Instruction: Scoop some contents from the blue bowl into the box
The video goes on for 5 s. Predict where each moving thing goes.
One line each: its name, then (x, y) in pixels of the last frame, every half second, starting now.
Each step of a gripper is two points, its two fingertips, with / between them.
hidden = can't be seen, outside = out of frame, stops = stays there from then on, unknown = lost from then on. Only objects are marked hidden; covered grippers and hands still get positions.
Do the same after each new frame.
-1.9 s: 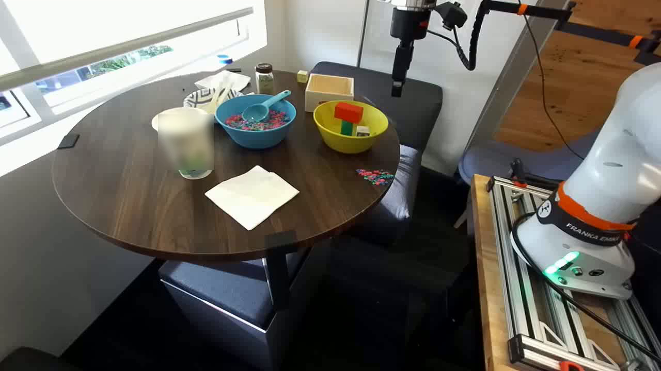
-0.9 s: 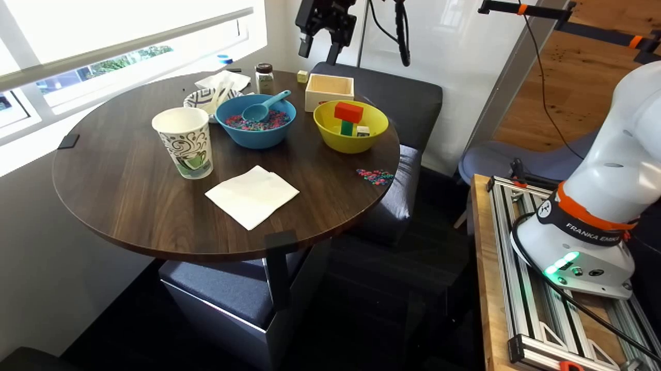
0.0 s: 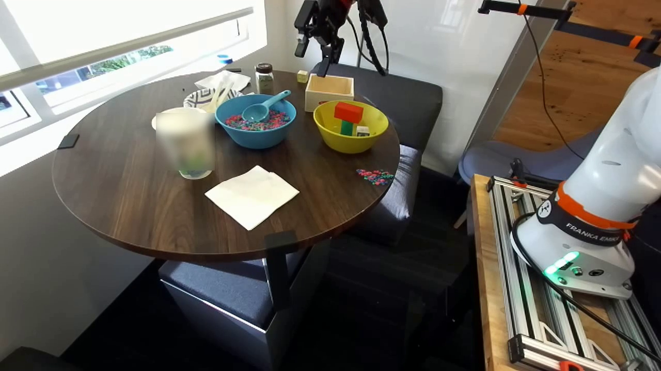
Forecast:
teal plastic scoop: (264, 107) (264, 107) (264, 107) (264, 107) (264, 107) (264, 107) (264, 105) (268, 102) (273, 90) (279, 78) (251, 97)
gripper: (321, 78)/(301, 60) (318, 83)/(298, 66) (307, 94)/(285, 76) (296, 94)/(275, 75) (291, 100)/(269, 83) (288, 104)/(267, 87) (283, 103)/(274, 94) (281, 92)/(278, 89) (283, 73)/(281, 71) (292, 57)/(290, 55) (265, 78)/(264, 78)

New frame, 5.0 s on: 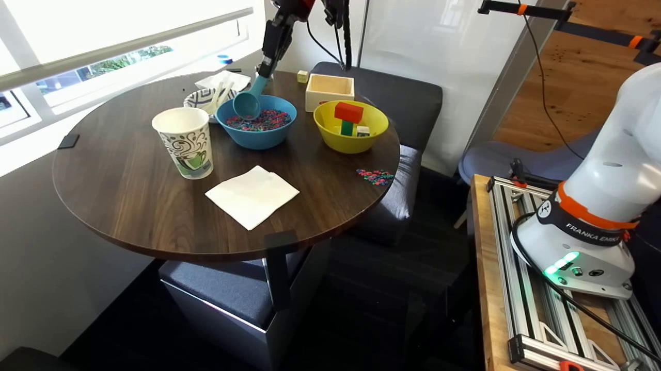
teal plastic scoop: (251, 97) (249, 82) (274, 86) (267, 86) (269, 94) (276, 105) (283, 113) stops
gripper: (265, 78)/(264, 78) (251, 60)/(249, 61) (289, 70)/(288, 71) (280, 66)/(279, 67) (279, 80)/(279, 81) (293, 97)/(293, 99) (311, 112)/(311, 113) (312, 116)/(310, 116) (313, 122)/(311, 123) (311, 123)/(308, 123) (307, 114)/(305, 113)

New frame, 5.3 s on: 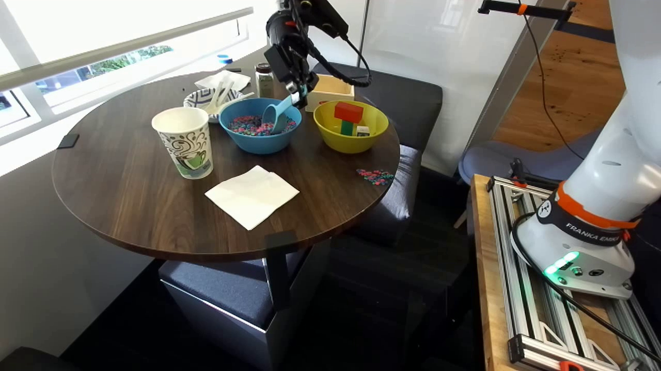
teal plastic scoop: (279, 112) (276, 108) (288, 87) (285, 40) (295, 4) (311, 1) (328, 16) (338, 46) (339, 63) (337, 70) (343, 63)
gripper: (304, 109)/(301, 108) (303, 101)/(300, 98) (324, 74)/(322, 70) (329, 33)/(328, 28) outside outside (357, 16)/(357, 12) (368, 48)/(368, 45) (356, 77)/(355, 74) (356, 79)/(354, 78) (367, 60)/(365, 60)

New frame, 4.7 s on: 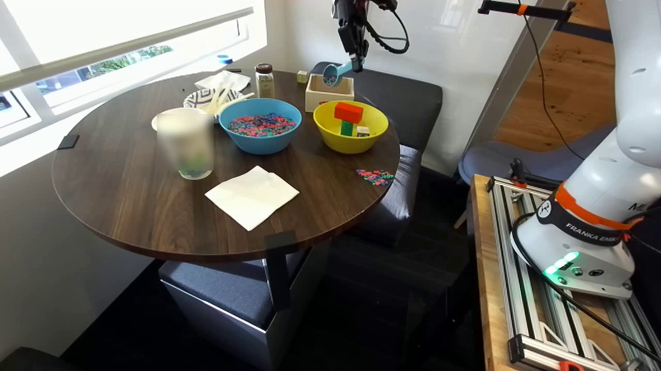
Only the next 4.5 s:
teal plastic scoop: (337, 72) (346, 60) (341, 57) (338, 56) (330, 58) (318, 64) (306, 72) (297, 79) (290, 88) (285, 106)
gripper: (360, 73)/(358, 72) (370, 56)/(369, 56) (368, 51)/(368, 52) (361, 49)/(360, 50) (363, 51)/(362, 51) (349, 51)/(349, 49) (345, 68)/(345, 66) (338, 84)/(338, 81) (325, 75)/(324, 73) (314, 88)/(313, 85)

